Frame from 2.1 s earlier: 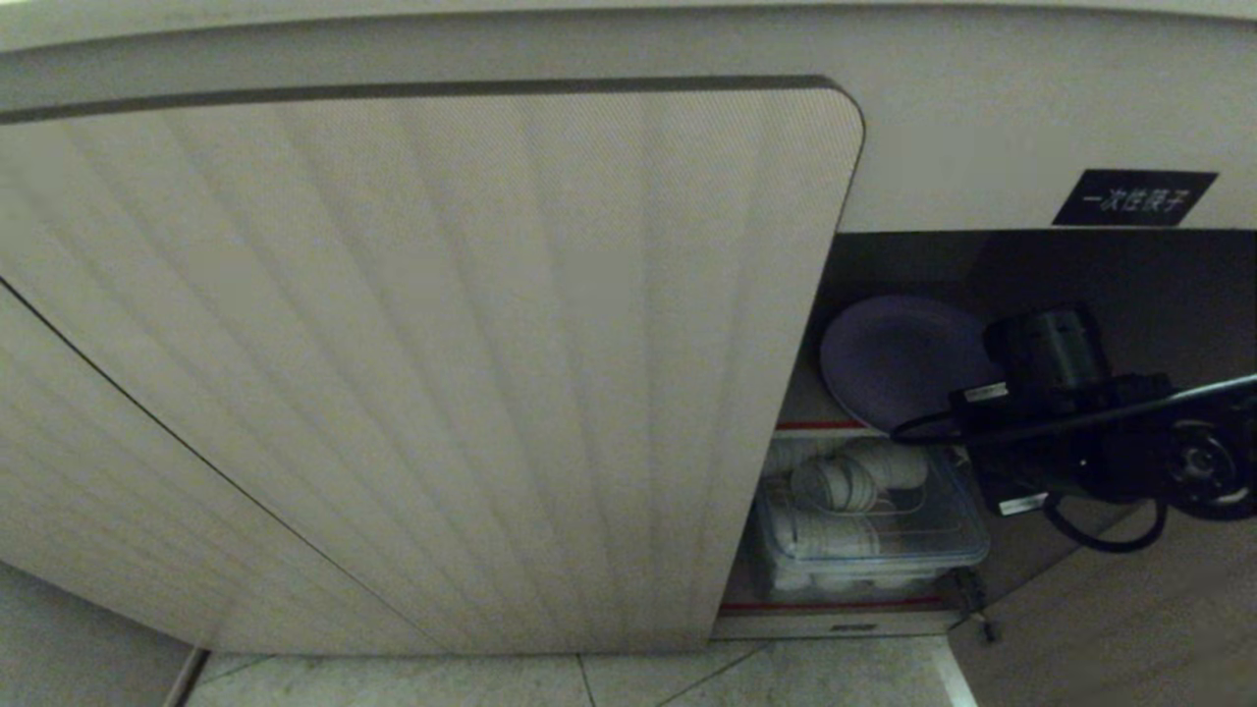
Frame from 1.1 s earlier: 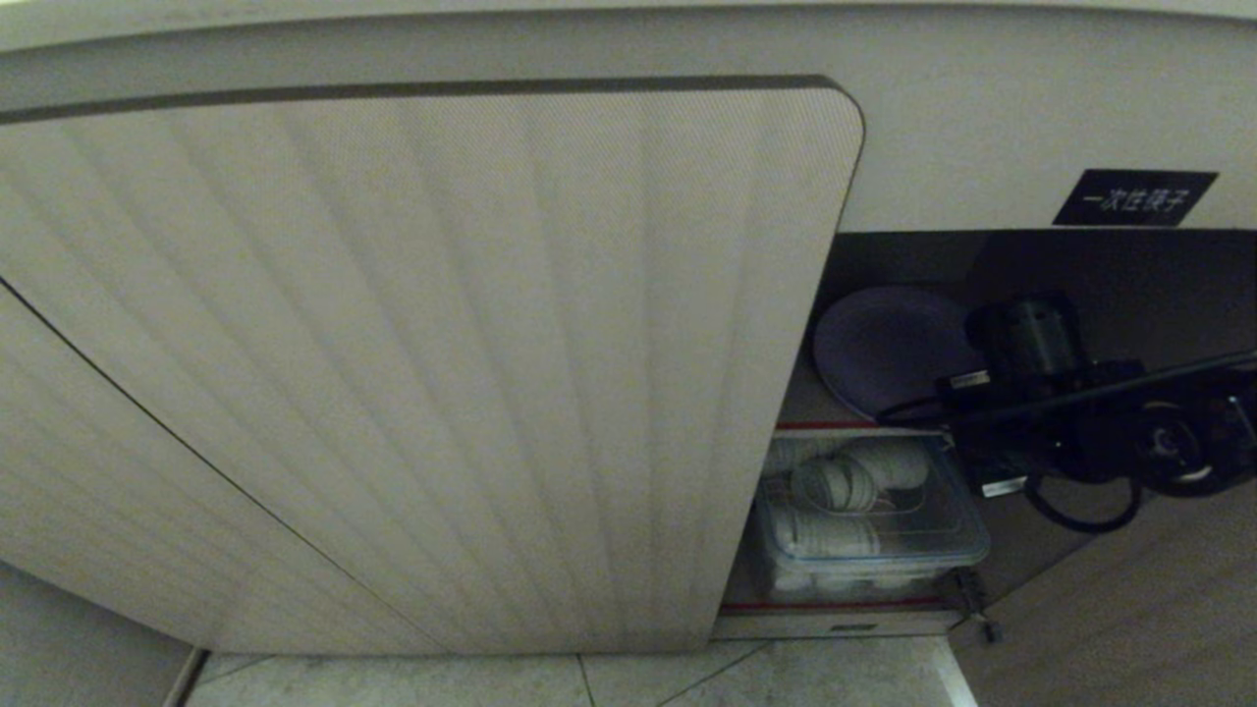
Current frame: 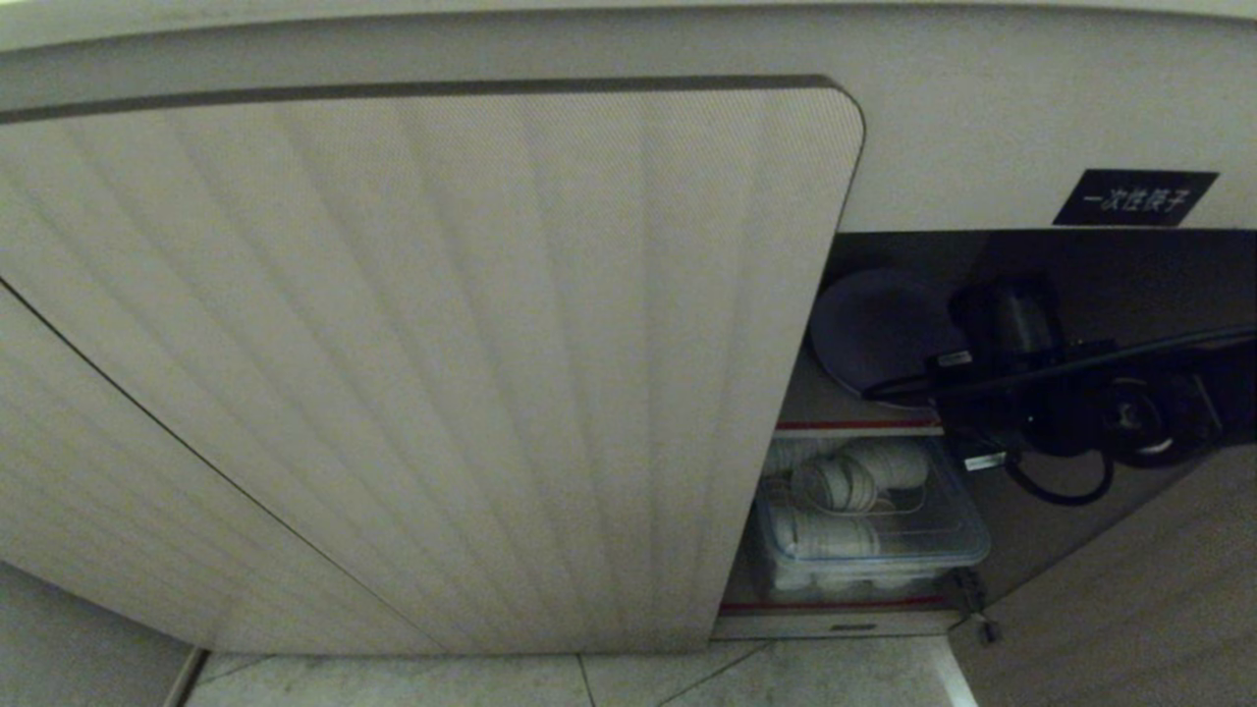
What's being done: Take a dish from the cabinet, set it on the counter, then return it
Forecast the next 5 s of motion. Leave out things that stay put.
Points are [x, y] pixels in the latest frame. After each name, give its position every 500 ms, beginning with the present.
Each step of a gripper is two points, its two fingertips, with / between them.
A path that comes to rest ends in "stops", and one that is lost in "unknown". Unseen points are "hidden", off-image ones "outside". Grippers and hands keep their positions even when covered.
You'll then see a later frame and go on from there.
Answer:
robot's right gripper: [935, 403]/[937, 408] [933, 405]/[935, 410] [930, 400]/[932, 405] [926, 395]/[932, 410] [921, 374]/[940, 432] [918, 365]/[943, 441] [919, 361]/[949, 443] [920, 368]/[957, 452] [919, 383]/[969, 465] [921, 396]/[979, 476] [924, 410]/[993, 486]

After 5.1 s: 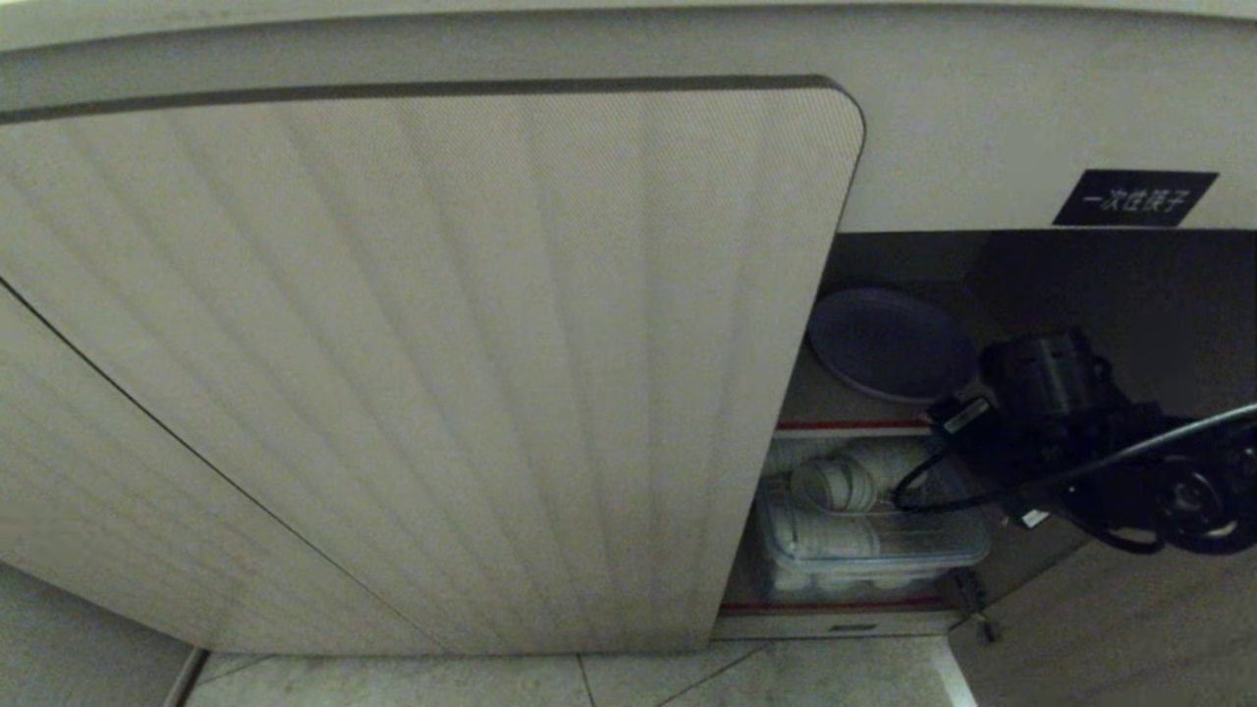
robot's right gripper: [925, 414]/[997, 489] [922, 424]/[1005, 489] [923, 438]/[1018, 488] [925, 440]/[1026, 476] [941, 456]/[1025, 477] [990, 474]/[994, 475] [1003, 487]/[1007, 488] [1018, 506]/[1022, 507] [1040, 533]/[1044, 534] [1070, 571]/[1074, 572] [1103, 625]/[1108, 625]

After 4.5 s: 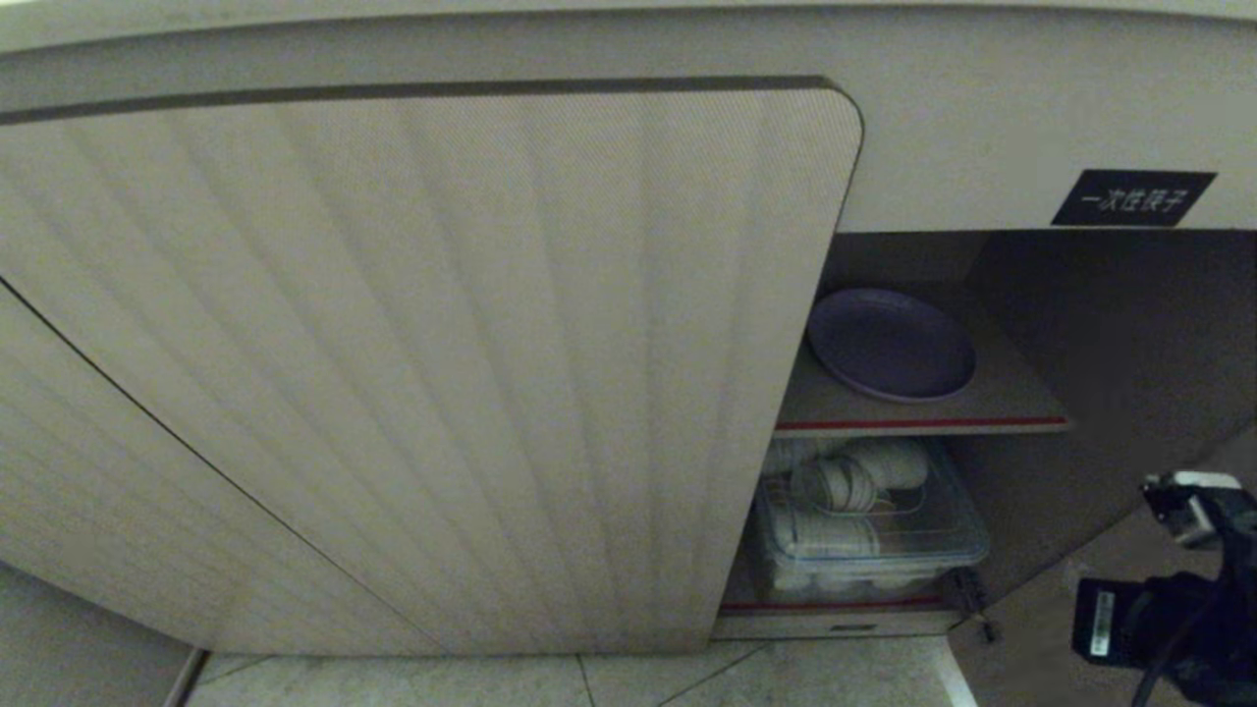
robot's right gripper: [1072, 574]/[1077, 574] [1106, 628]/[1111, 628] [1147, 663]/[1152, 663] outside outside outside stops

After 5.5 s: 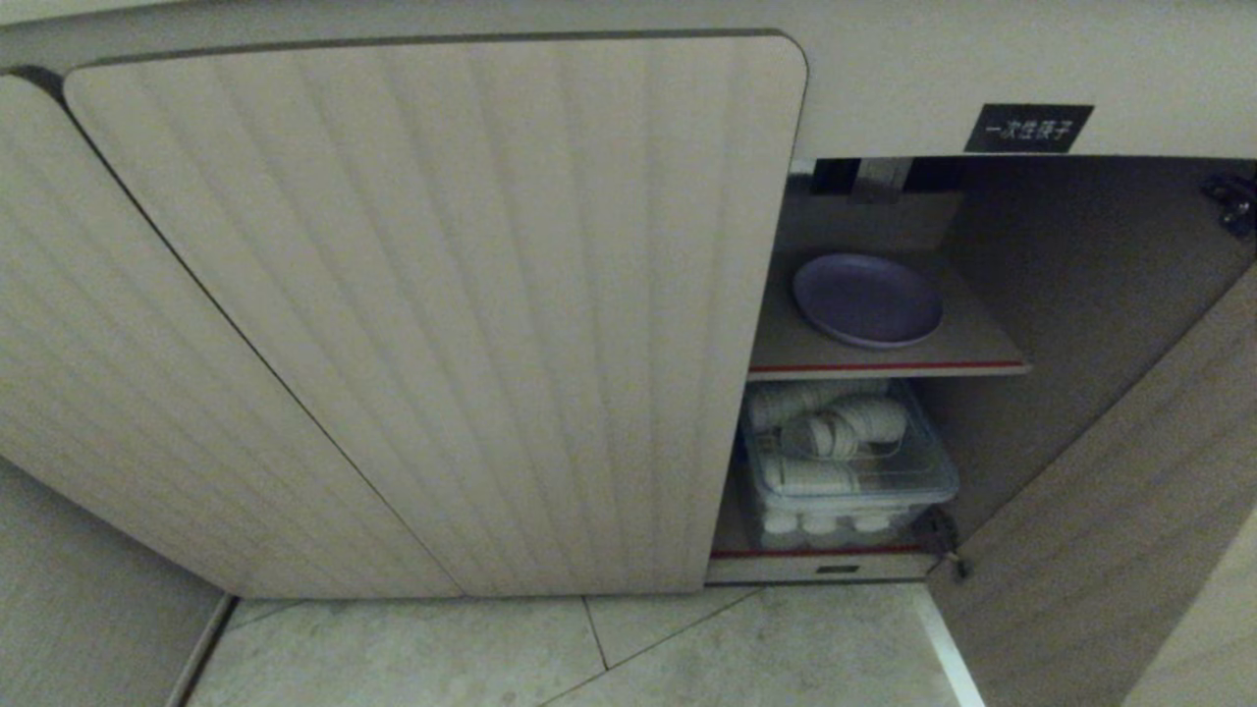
purple plate: [868, 300] [847, 262] [829, 230] [816, 205] [807, 190] [807, 190] [801, 191] [794, 192] [747, 192] [696, 192] [646, 192]
ribbed beige cabinet door: [1139, 538] [1124, 466] [1109, 397] [1094, 336] [1084, 298] [1084, 298] [1079, 296] [1073, 293] [1017, 282] [958, 271] [900, 259]

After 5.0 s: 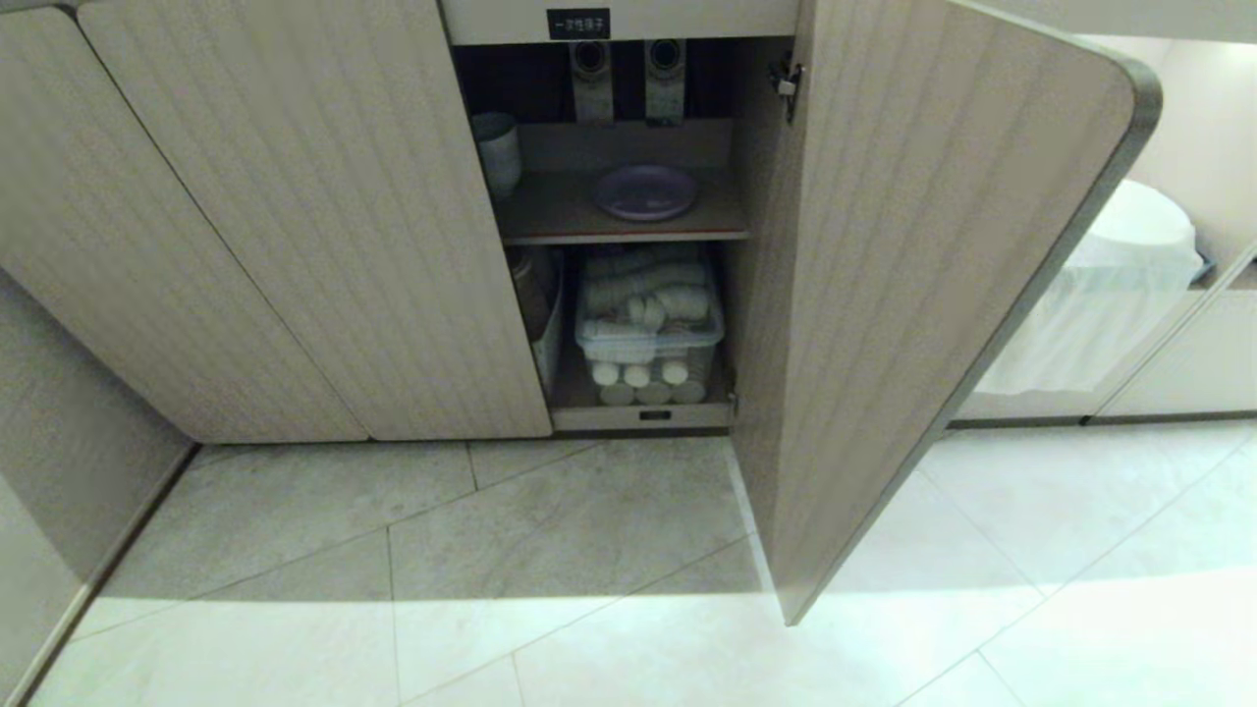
ribbed beige cabinet door: [900, 259] [898, 262] [898, 263] [898, 263] [898, 263] [898, 263] [898, 263] [898, 263] [895, 263] [868, 264] [796, 268]
robot's right gripper: outside outside outside outside outside [1203, 423]/[1207, 424] [1073, 312]/[1077, 313] [1026, 299]/[1028, 300] [985, 268]/[986, 269] [909, 273]/[910, 274] [819, 282]/[820, 282]

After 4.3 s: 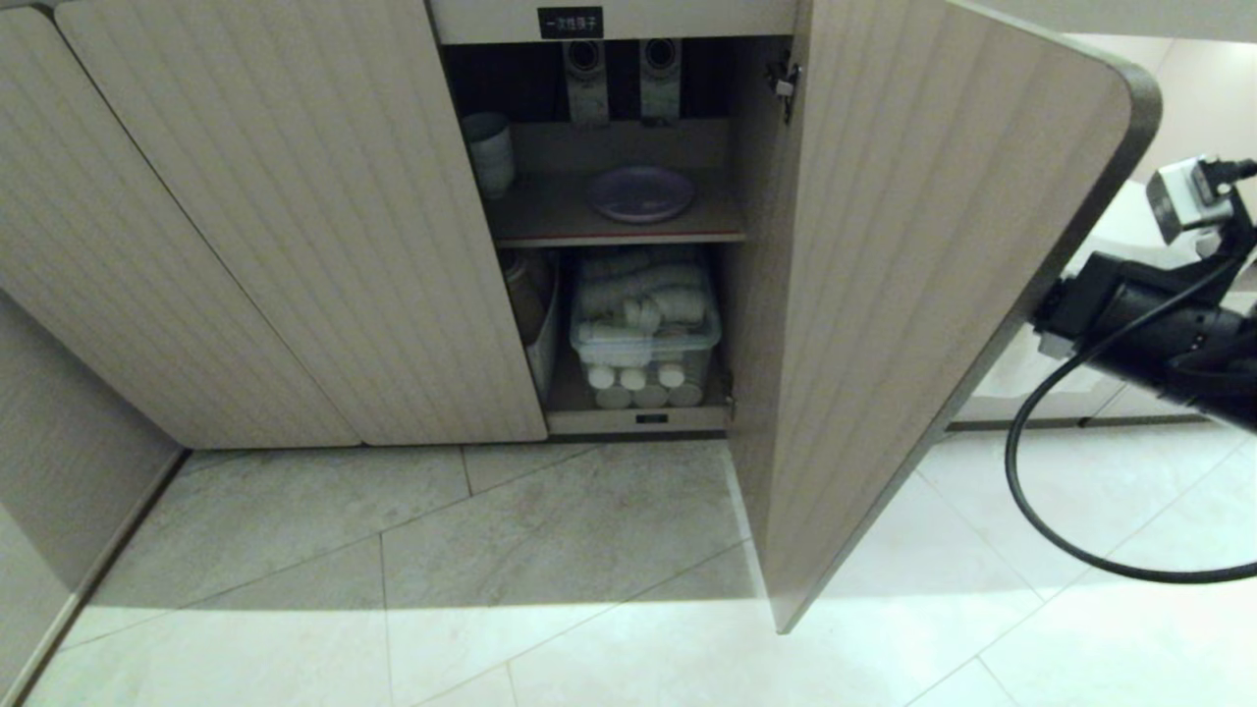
ribbed beige cabinet door: [892, 263] [820, 267] [755, 268] [704, 263] [657, 252] [633, 244] [625, 238] [619, 231] [617, 225] stops
robot's right gripper: [936, 268]/[937, 269] [850, 278]/[851, 279] [767, 281]/[769, 282] [712, 238]/[714, 238] [670, 210]/[672, 211] [667, 240]/[669, 241] [714, 296]/[717, 296] [787, 328]/[789, 328] [912, 371]/[916, 370] [1074, 504]/[1078, 504] [1194, 647]/[1198, 646]

